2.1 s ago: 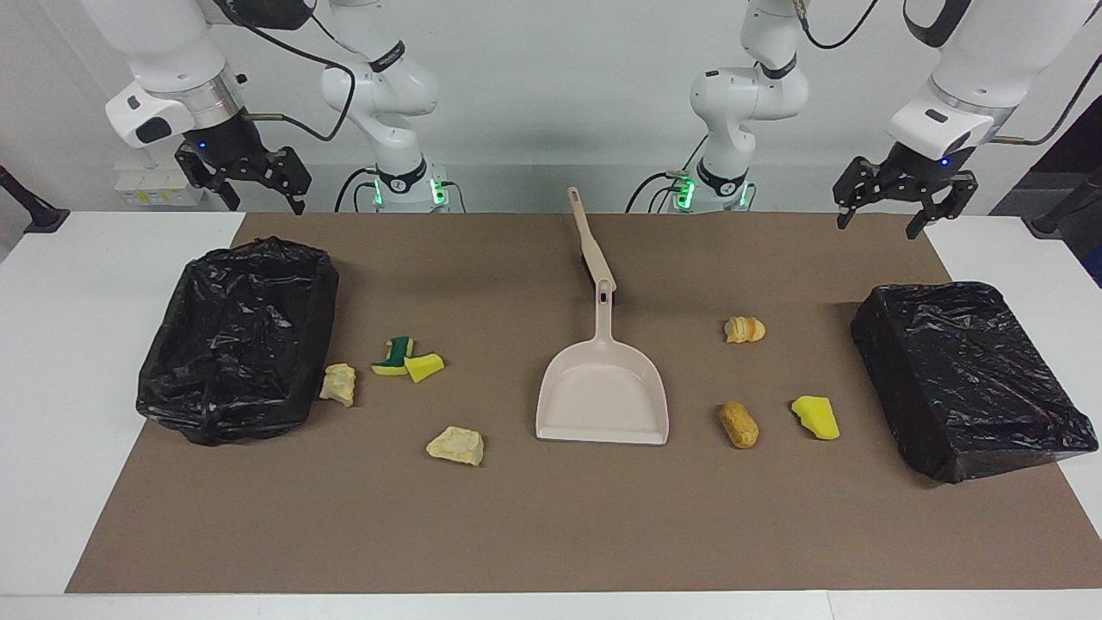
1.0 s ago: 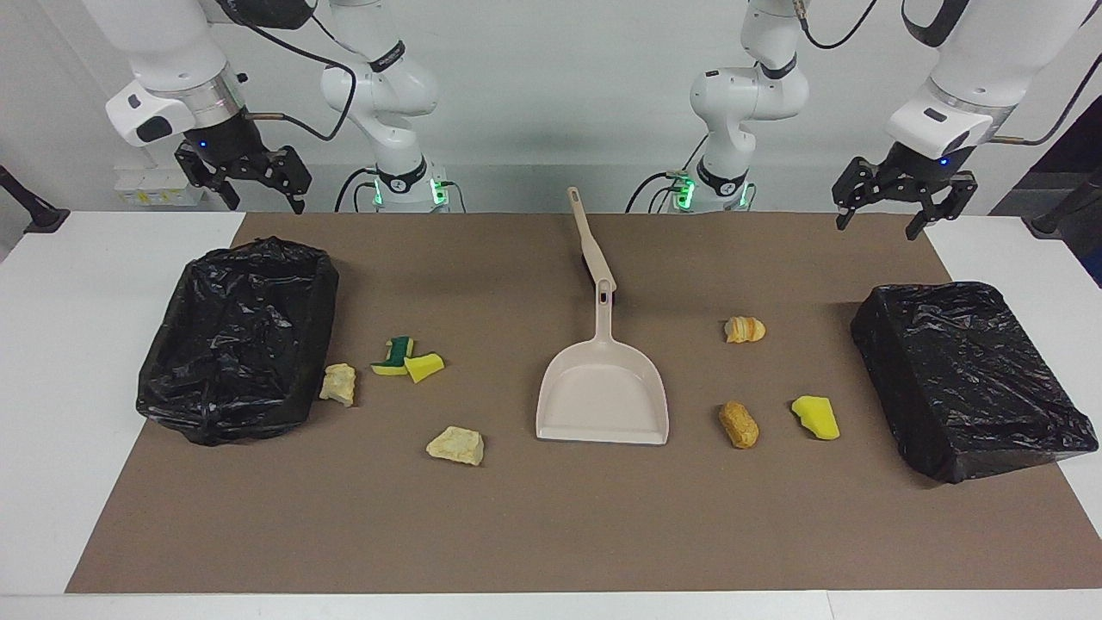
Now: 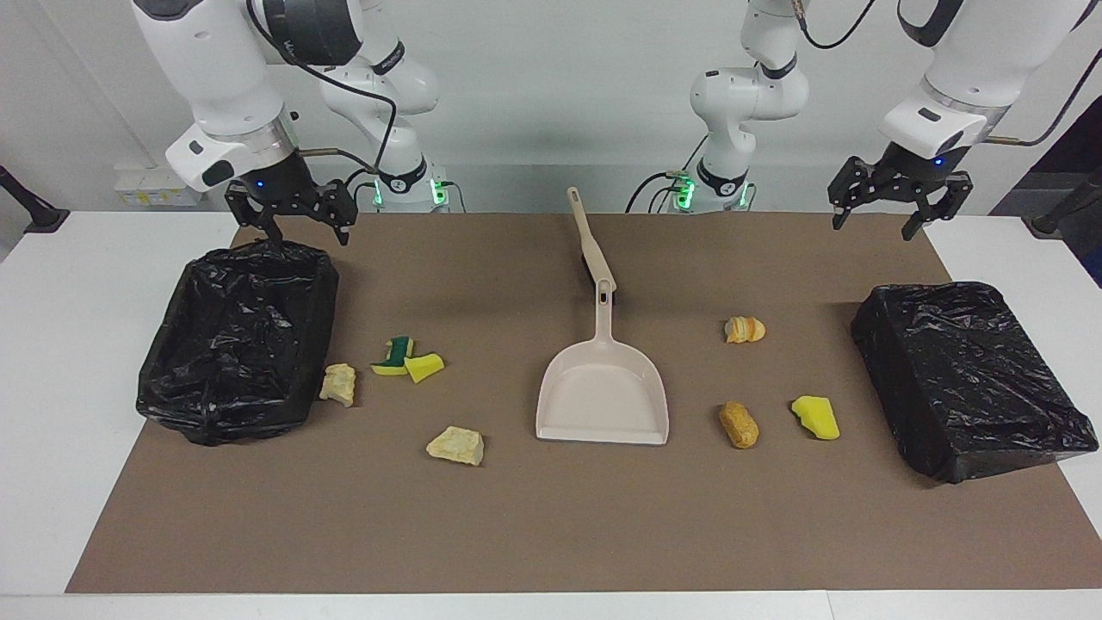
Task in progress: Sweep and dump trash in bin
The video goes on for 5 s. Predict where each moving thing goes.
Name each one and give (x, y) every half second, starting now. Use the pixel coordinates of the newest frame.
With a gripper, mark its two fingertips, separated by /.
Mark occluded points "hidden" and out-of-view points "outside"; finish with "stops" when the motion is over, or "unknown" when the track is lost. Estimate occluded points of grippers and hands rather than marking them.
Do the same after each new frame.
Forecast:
beige hand brush: (591, 246) (591, 246) (591, 246) (591, 246) (591, 246) hidden hidden hidden (671, 262) (760, 309) (841, 387)
robot's left gripper: (840, 225)/(905, 234) (833, 225)/(898, 234) (740, 212)/(797, 224) (637, 182)/(685, 189) (592, 185)/(635, 187) (567, 212)/(606, 212) (572, 228)/(598, 227) (593, 220)/(603, 221) (666, 221)/(678, 222) (752, 266)/(765, 267) (832, 342)/(846, 344)
robot's right gripper: (280, 241)/(341, 240) (334, 260)/(392, 257) (351, 255)/(407, 252) (419, 280)/(472, 281) (504, 296)/(554, 302) (565, 292)/(613, 300) (577, 301)/(621, 309) (577, 307)/(617, 315) (587, 310)/(624, 316) (597, 314)/(613, 316) (590, 312)/(606, 311)

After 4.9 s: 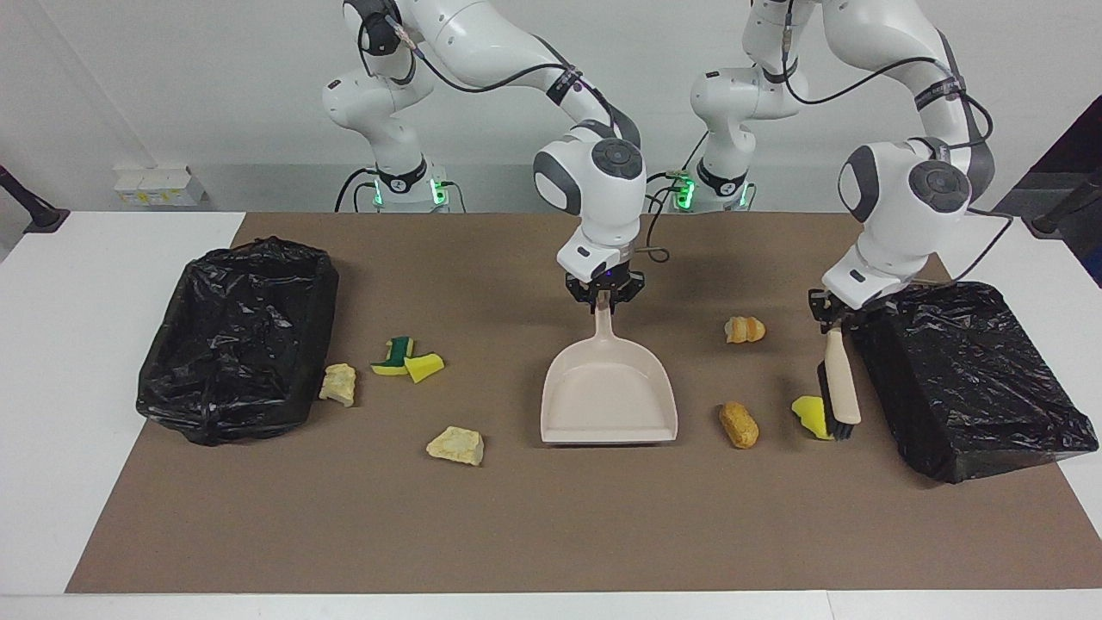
beige dustpan: (608, 384) (596, 389) (583, 376) (574, 352) (561, 328) (564, 321) stops
beige hand brush: (839, 379) (855, 427) (836, 413) (796, 385) (791, 381) (797, 429) (793, 437) (772, 388) (765, 340) (788, 313) (772, 309)
brown bread roll: (739, 424) (739, 424) (739, 424) (739, 424) (739, 424) (739, 424) (739, 424) (719, 393) (701, 365) stops
large yellow sponge piece: (816, 415) (816, 415) (811, 396) (771, 364) (749, 361) (744, 360) (744, 360) (743, 358) (739, 352) (742, 355) (731, 359)
robot's left gripper: (826, 329)/(840, 331) (857, 383)/(872, 388) (857, 374)/(870, 381) (804, 323)/(815, 331) (817, 331)/(830, 339) (829, 394)/(842, 403) (835, 415)/(846, 425) (812, 357)/(821, 367) (797, 301)/(808, 309) (790, 267)/(804, 269) (759, 267)/(771, 264)
robot's right gripper: (593, 312)/(609, 312) (542, 318)/(557, 312) (504, 333)/(514, 320) (486, 334)/(491, 319) (486, 321)/(486, 307) (492, 315)/(493, 301) stops

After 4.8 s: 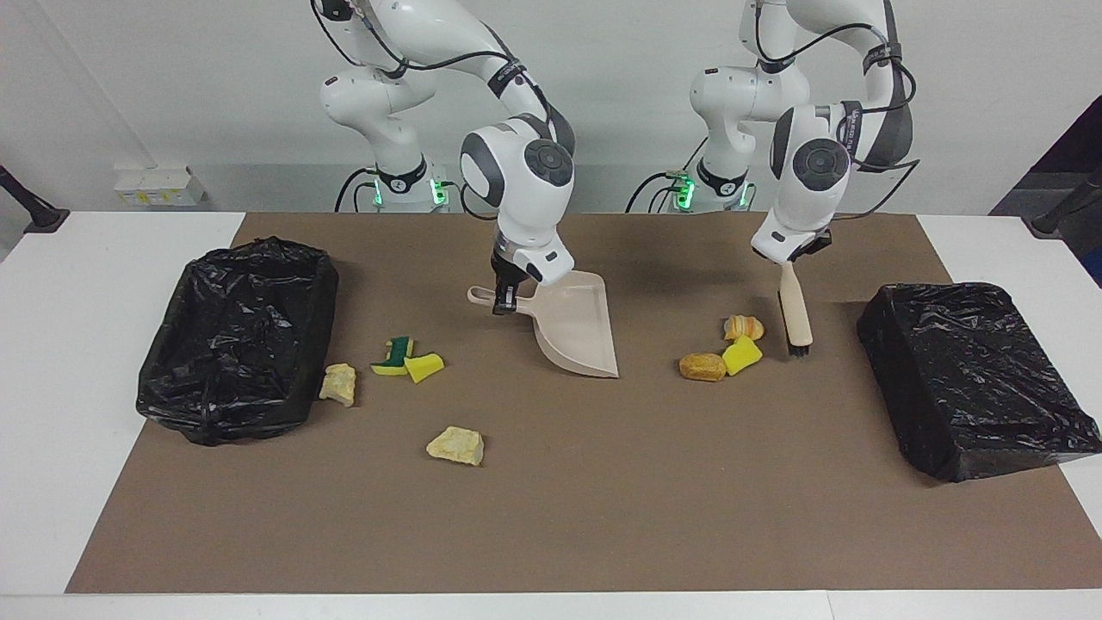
beige hand brush: (792, 303) (749, 316) (705, 328) (641, 307) (610, 299) (651, 340) (674, 386) (677, 380) (664, 352) (624, 321) (617, 310)
small striped croissant: (742, 327) (711, 326) (680, 326) (617, 315) (574, 308) stops
brown bread roll: (703, 367) (686, 375) (669, 384) (650, 390) (642, 394) (642, 394) (641, 394) (637, 392) (627, 384) (615, 373) (611, 369)
large yellow sponge piece: (742, 355) (717, 364) (692, 373) (651, 365) (624, 358) (623, 358) (623, 358) (623, 358) (614, 350) (581, 340) (563, 339)
robot's left gripper: (777, 261)/(790, 260) (741, 281)/(752, 280) (690, 295)/(702, 295) (620, 270)/(631, 270) (583, 249)/(595, 249) (655, 300)/(668, 303) (692, 353)/(705, 358) (704, 354)/(715, 360) (683, 319)/(693, 325) (640, 283)/(651, 288) (625, 266)/(636, 271)

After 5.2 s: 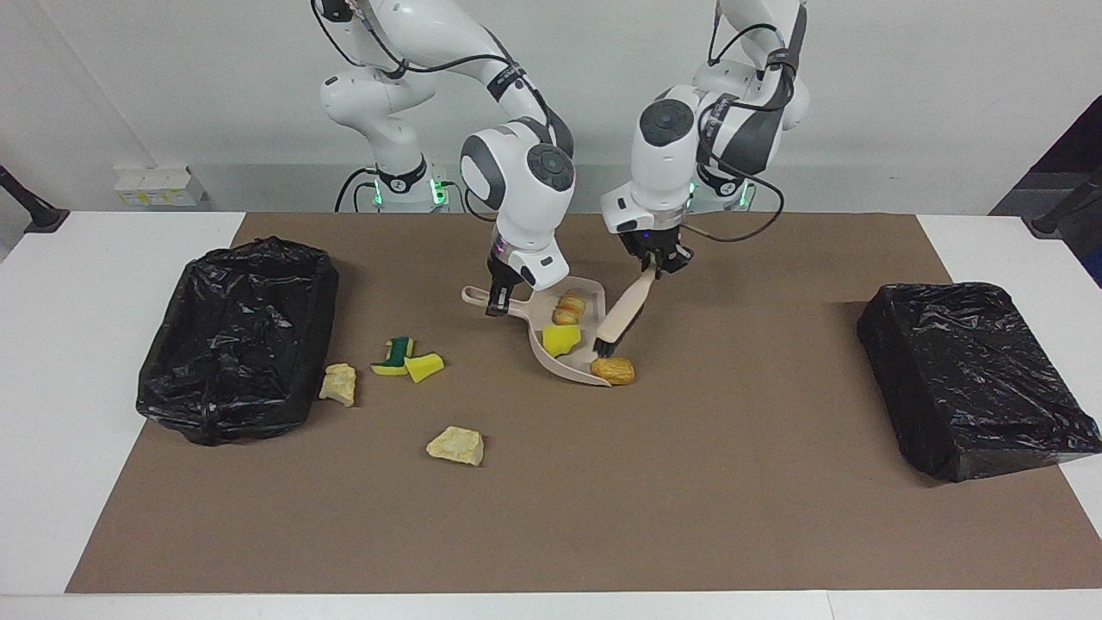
beige dustpan: (561, 327) (567, 334) (567, 338) (569, 340) (573, 338) (556, 321) (478, 313) (384, 308) (281, 306) (212, 309) (175, 303)
beige hand brush: (625, 308) (664, 351) (638, 340) (617, 312) (637, 306) (667, 300) (638, 272) (607, 252) (599, 249) stops
small striped croissant: (568, 310) (575, 317) (577, 320) (579, 320) (583, 317) (561, 298) (489, 287) (403, 281) (309, 283) (251, 293) (253, 312)
brown bread roll: (611, 369) (614, 371) (598, 365) (579, 349) (589, 345) (568, 327) (494, 319) (402, 315) (298, 315) (235, 325) (248, 346)
large yellow sponge piece: (561, 339) (567, 346) (564, 348) (556, 344) (561, 343) (538, 329) (460, 321) (368, 316) (263, 313) (201, 317) (217, 335)
robot's left gripper: (647, 272)/(659, 277) (694, 333)/(706, 338) (652, 303)/(663, 309) (635, 272)/(646, 277) (646, 266)/(658, 269) (665, 259)/(678, 260) (633, 235)/(645, 235) (589, 216)/(599, 216) (588, 219)/(598, 219) (587, 220)/(600, 221) (607, 239)/(649, 244)
robot's right gripper: (491, 315)/(493, 302) (496, 326)/(498, 313) (495, 326)/(498, 313) (498, 331)/(500, 318) (501, 337)/(502, 323) (472, 329)/(472, 314) (387, 321)/(390, 305) (287, 310)/(292, 294) (180, 303)/(188, 287) (69, 278)/(78, 261) (84, 277)/(95, 261)

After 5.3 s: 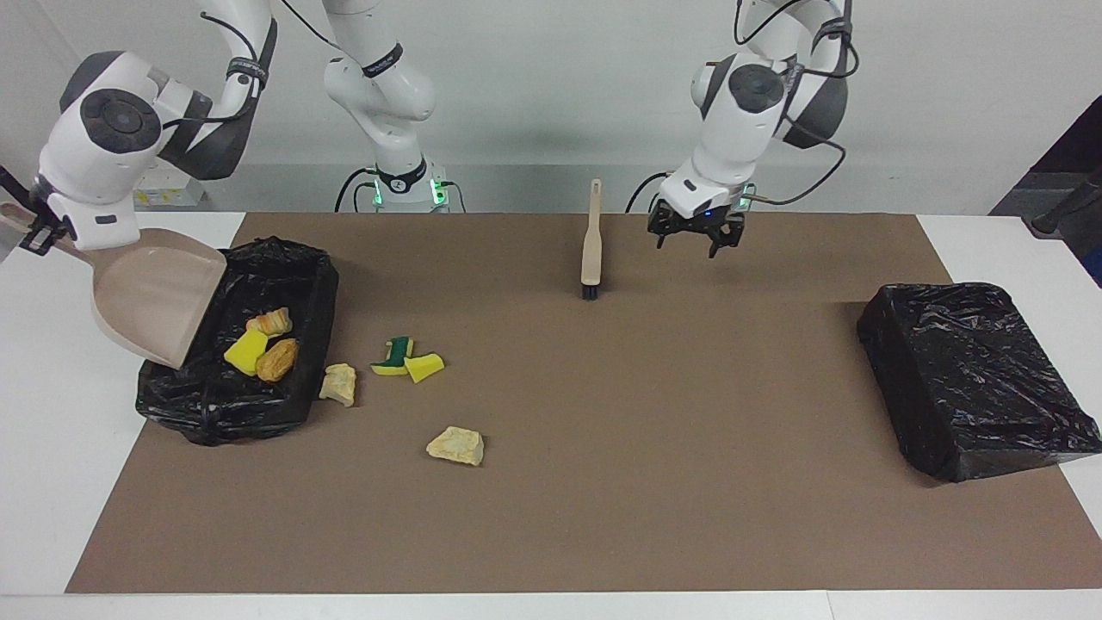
beige dustpan: (152, 291) (167, 278) (281, 310) (387, 340) (480, 355) (557, 381) (613, 400) stops
robot's left gripper: (662, 246)/(710, 254) (770, 216)/(828, 224) (807, 221)/(869, 231) (806, 218)/(869, 228) (809, 214)/(872, 224) (809, 213)/(872, 223) (809, 213)/(872, 223) (809, 213)/(872, 223) (797, 225)/(860, 235) (679, 284)/(735, 290) (606, 328)/(654, 332)
robot's right gripper: (37, 244)/(50, 229) (51, 232)/(64, 217) (188, 256)/(203, 243) (336, 264)/(354, 257) (454, 274)/(471, 271) (554, 295)/(571, 295) (604, 322)/(621, 322) (592, 302)/(638, 303) (579, 244)/(624, 247) (572, 215)/(613, 219) (575, 199)/(608, 204)

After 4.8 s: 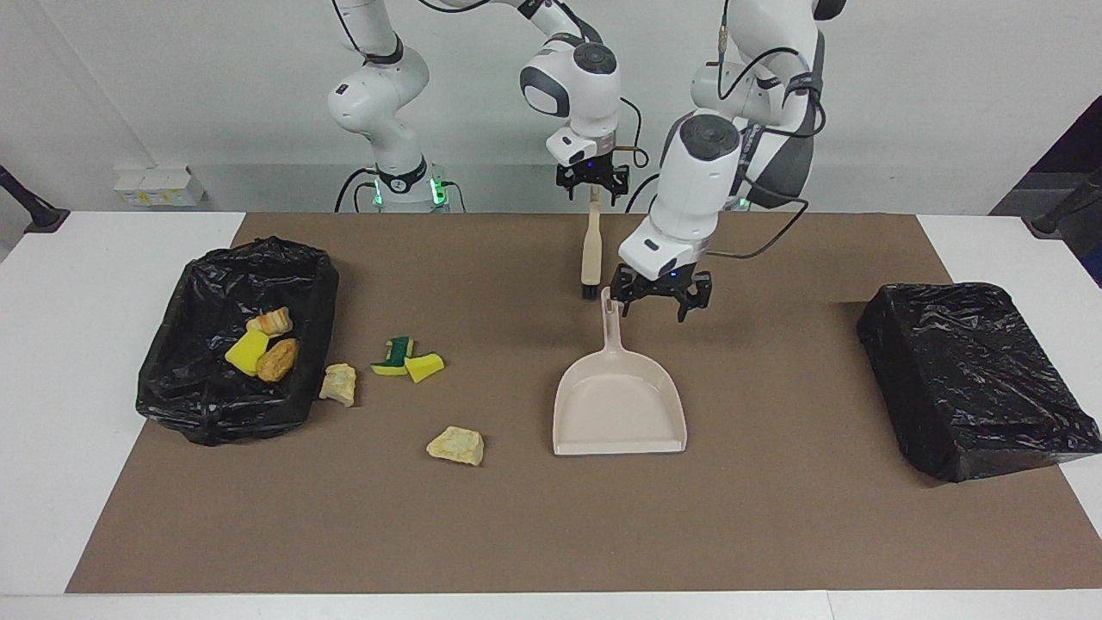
beige dustpan: (618, 396) (618, 396) (618, 396) (622, 402) (658, 392) (663, 387) (631, 381) (624, 376) (618, 371) (618, 370) (609, 352)
beige hand brush: (592, 246) (592, 246) (592, 246) (580, 247) (551, 252) (462, 281) (368, 337) (312, 354) (345, 369) (430, 363) (500, 350)
pale bread chunk: (338, 384) (338, 384) (338, 384) (338, 384) (338, 384) (338, 384) (338, 384) (338, 384) (350, 386) (435, 376) (515, 365)
green and yellow sponge piece: (394, 356) (394, 356) (394, 356) (394, 356) (394, 356) (394, 356) (394, 356) (394, 356) (394, 356) (446, 346) (470, 334)
small yellow sponge piece: (424, 365) (424, 365) (424, 365) (424, 365) (424, 365) (424, 365) (424, 365) (424, 365) (424, 365) (475, 345) (516, 331)
robot's left gripper: (629, 313)/(680, 317) (598, 336)/(645, 340) (600, 333)/(628, 336) (624, 337)/(640, 341) (689, 328)/(704, 336) (714, 336)/(725, 348) (687, 340)/(695, 353) (681, 338)/(689, 351) (675, 334)/(682, 348) (676, 334)/(683, 347) (669, 323)/(675, 336)
robot's right gripper: (573, 199)/(612, 205) (576, 205)/(607, 210) (579, 212)/(604, 216) (586, 214)/(597, 216) (554, 211)/(565, 213) (464, 233)/(476, 235) (369, 284)/(383, 286) (310, 307)/(325, 309) (344, 319)/(357, 321) (428, 314)/(441, 315) (494, 301)/(507, 301)

